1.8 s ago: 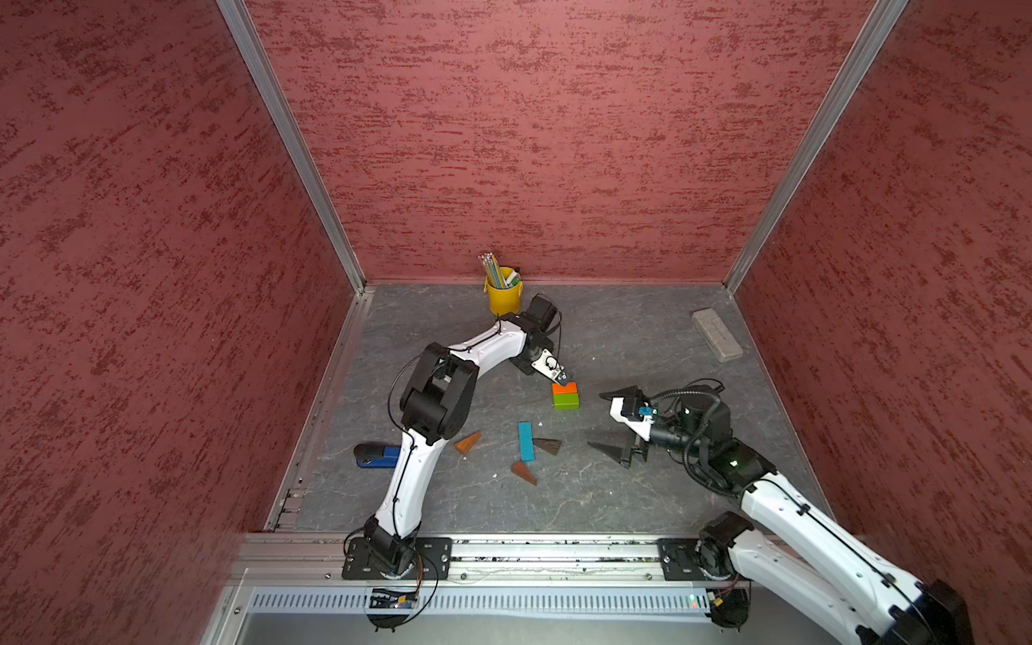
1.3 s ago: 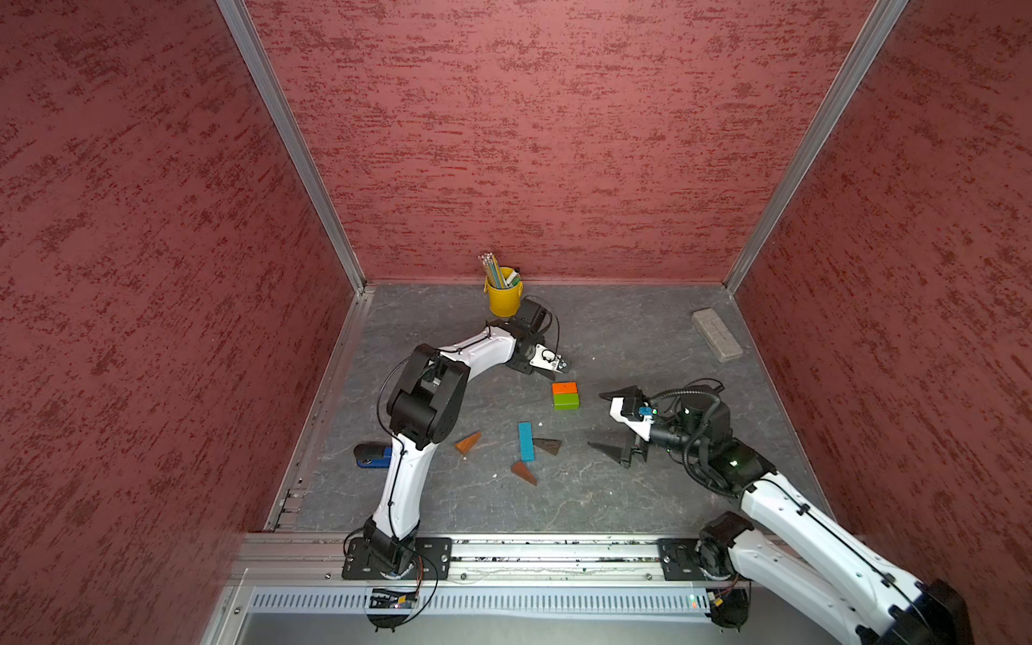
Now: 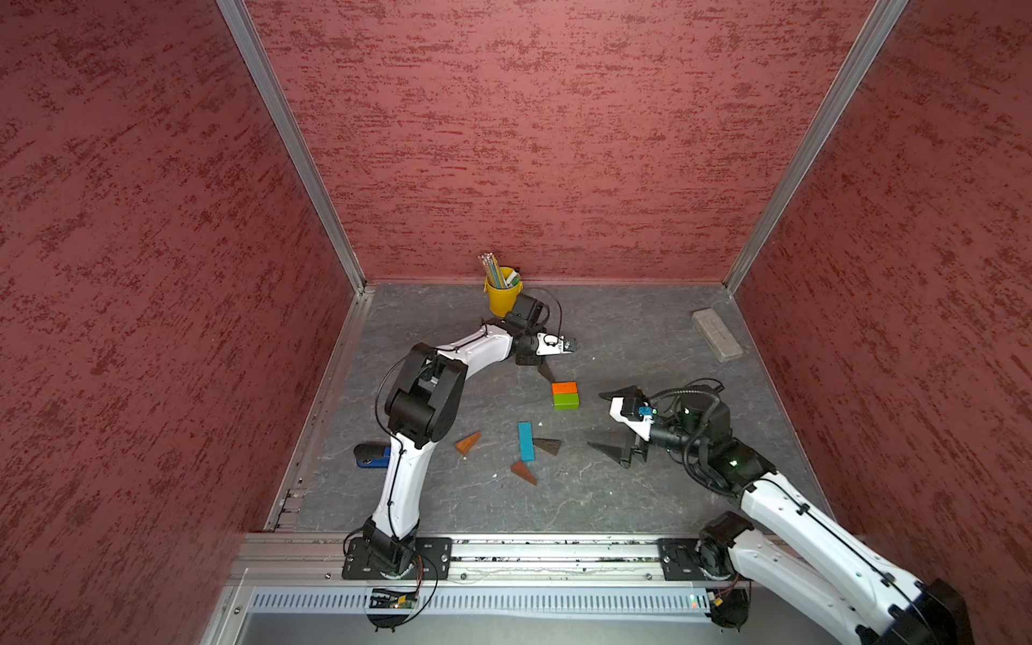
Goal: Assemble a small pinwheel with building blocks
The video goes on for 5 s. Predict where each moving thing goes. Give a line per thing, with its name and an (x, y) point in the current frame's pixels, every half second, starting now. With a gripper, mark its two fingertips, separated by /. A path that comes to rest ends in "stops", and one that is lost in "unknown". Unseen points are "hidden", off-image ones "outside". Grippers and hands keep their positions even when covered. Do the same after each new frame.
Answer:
orange wedge block: (468, 442) (468, 442) (468, 442) hidden hidden hidden hidden hidden hidden (539, 405) (539, 407)
robot's left gripper: (544, 340)/(543, 357) (482, 278)/(504, 312) (456, 393)/(470, 422) (454, 445)/(461, 467) (462, 439)/(468, 456) (461, 443)/(466, 456) (466, 440)/(469, 450) (501, 396)/(503, 406) (528, 397)/(529, 407) stops
robot's right gripper: (587, 444)/(598, 398) (588, 435)/(602, 391) (576, 436)/(591, 401) (577, 429)/(597, 394) (578, 428)/(598, 393) (579, 430)/(600, 392) (583, 428)/(604, 390) (589, 423)/(613, 385) stops

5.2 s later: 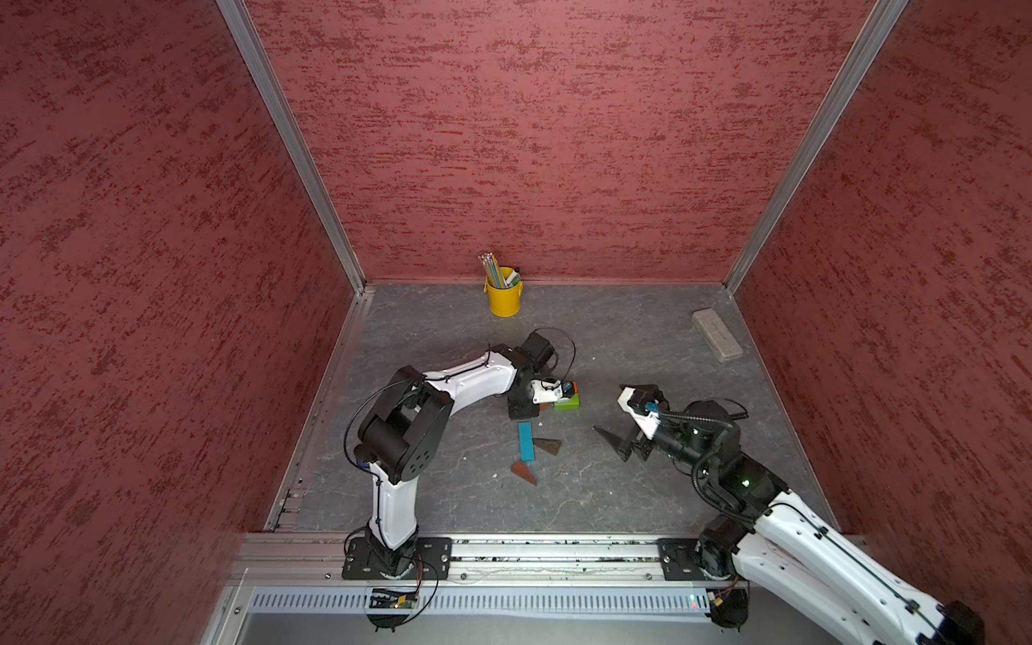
robot's left gripper: (529, 405)/(530, 414) (530, 404)/(531, 414) (530, 403)/(531, 413) (531, 401)/(532, 413) (534, 401)/(535, 410) (532, 404)/(533, 413) (532, 405)/(534, 416) (534, 391)/(538, 415) (508, 367)/(525, 403) (468, 360)/(498, 387) (467, 361)/(498, 387)
robot's right gripper: (595, 427)/(619, 388) (595, 427)/(619, 388) (594, 427)/(619, 388) (594, 427)/(618, 389) (594, 428)/(618, 389) (593, 429)/(616, 390) (593, 429)/(616, 390) (593, 419)/(619, 385) (596, 394)/(620, 382) (585, 398)/(601, 392) (582, 402)/(599, 396)

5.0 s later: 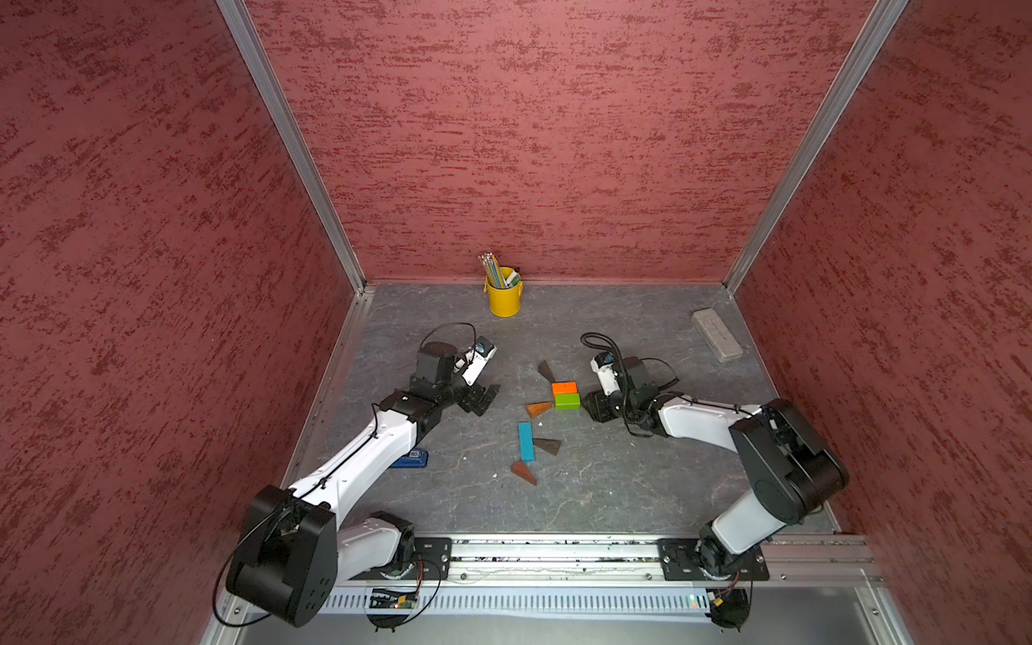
robot's left gripper: (467, 361)/(498, 387) (468, 363)/(499, 388) (469, 363)/(499, 388) (452, 356)/(487, 380) (431, 366)/(470, 378) (437, 382)/(473, 389) (433, 382)/(469, 387) (433, 383)/(469, 388) (433, 383)/(469, 389) (436, 381)/(472, 387) (459, 360)/(488, 366)
robot's right gripper: (582, 402)/(599, 396) (580, 403)/(597, 397) (585, 396)/(604, 390) (573, 409)/(593, 395) (552, 451)/(563, 428) (550, 460)/(553, 438) (552, 458)/(553, 444) (554, 460)/(556, 443) (555, 455)/(556, 446) (580, 431)/(581, 421) (619, 368)/(620, 360)

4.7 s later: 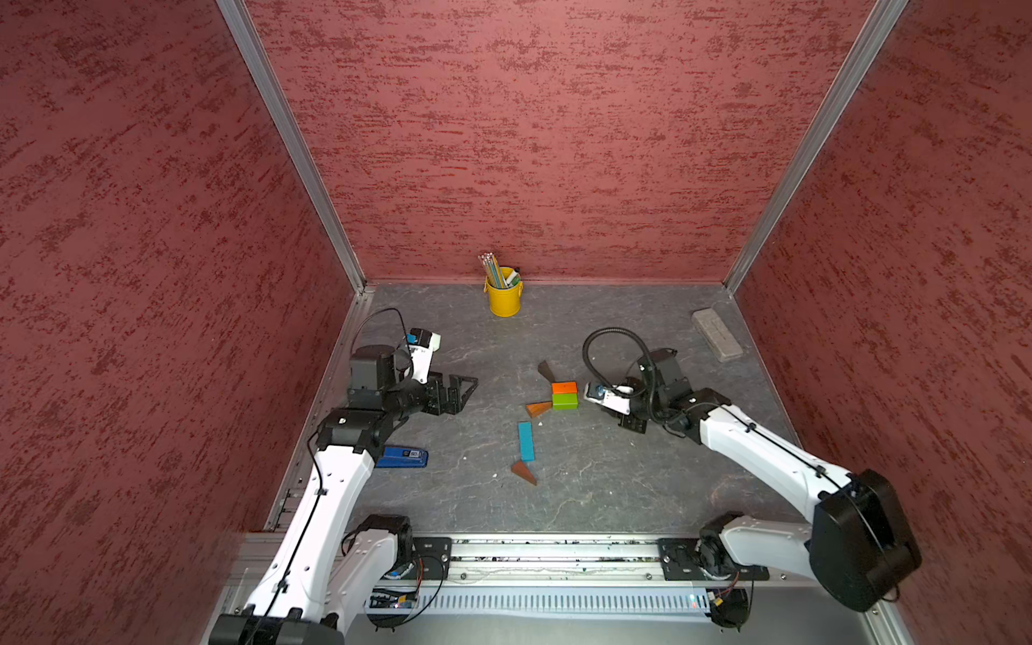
robot's left gripper: (443, 376)/(476, 382) (468, 350)/(496, 357) (474, 351)/(502, 362) (472, 357)/(501, 369) (471, 359)/(500, 371) (471, 361)/(499, 373) (488, 352)/(515, 367) (555, 317)/(564, 320) (564, 348)/(570, 351) (565, 354)/(571, 358) (565, 362)/(570, 366)
robot's right gripper: (603, 409)/(604, 400) (616, 362)/(617, 353) (613, 364)/(609, 355) (597, 362)/(592, 354) (592, 371)/(586, 363) (595, 372)/(585, 358) (600, 375)/(588, 352) (619, 333)/(633, 322) (597, 373)/(612, 373) (590, 373)/(607, 374) (589, 370)/(608, 371)

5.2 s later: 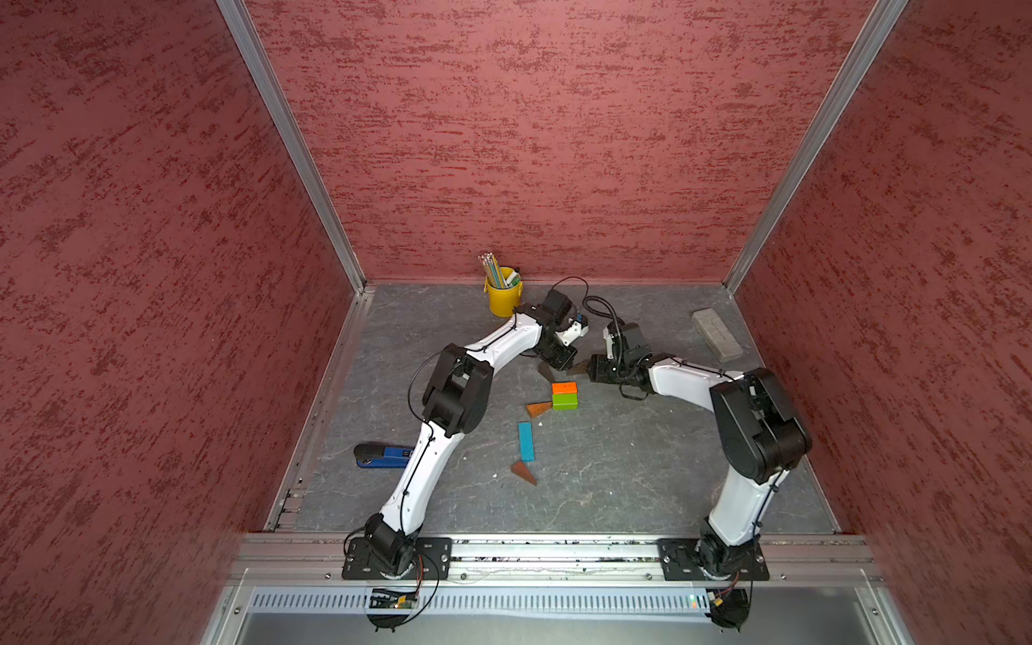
robot's left gripper: (566, 363)/(571, 367) (569, 367)/(574, 370) (568, 370)/(573, 374) (568, 370)/(573, 373) (550, 342)/(558, 348) (462, 342)/(499, 363) (442, 366)/(482, 389) (418, 363)/(464, 385) (418, 366)/(464, 386) stops
robot's right gripper: (588, 368)/(607, 369) (590, 366)/(609, 367) (591, 354)/(611, 355) (594, 352)/(615, 354) (596, 370)/(618, 367) (543, 417)/(571, 394) (527, 453)/(544, 434) (514, 472)/(525, 452) (517, 480)/(525, 460) stops

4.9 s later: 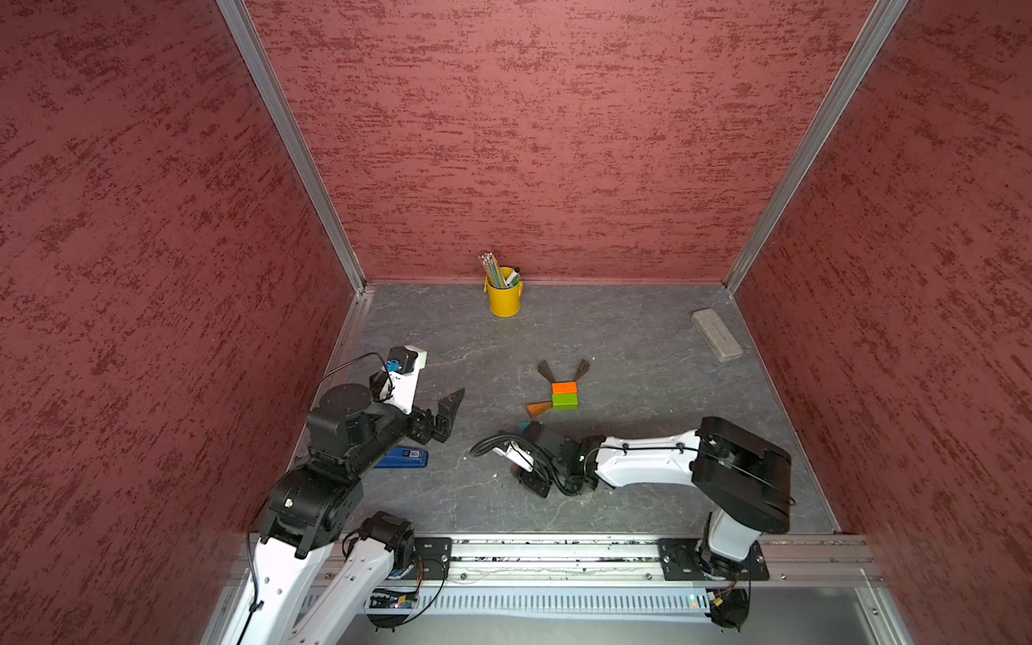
robot's left gripper: (418, 371)/(463, 391) (417, 371)/(462, 391) (418, 372)/(463, 392) (432, 362)/(474, 381) (461, 351)/(497, 371) (465, 350)/(500, 371) (467, 349)/(501, 370) (465, 349)/(500, 370) (460, 356)/(495, 380) stops
robot's right gripper: (515, 476)/(520, 464) (510, 474)/(515, 460) (512, 473)/(516, 464) (542, 428)/(549, 420) (627, 420)/(637, 421) (621, 409)/(629, 413) (614, 400)/(629, 406) (608, 378)/(636, 387) (636, 367)/(656, 338) (635, 390)/(630, 374) (638, 411)/(629, 395)

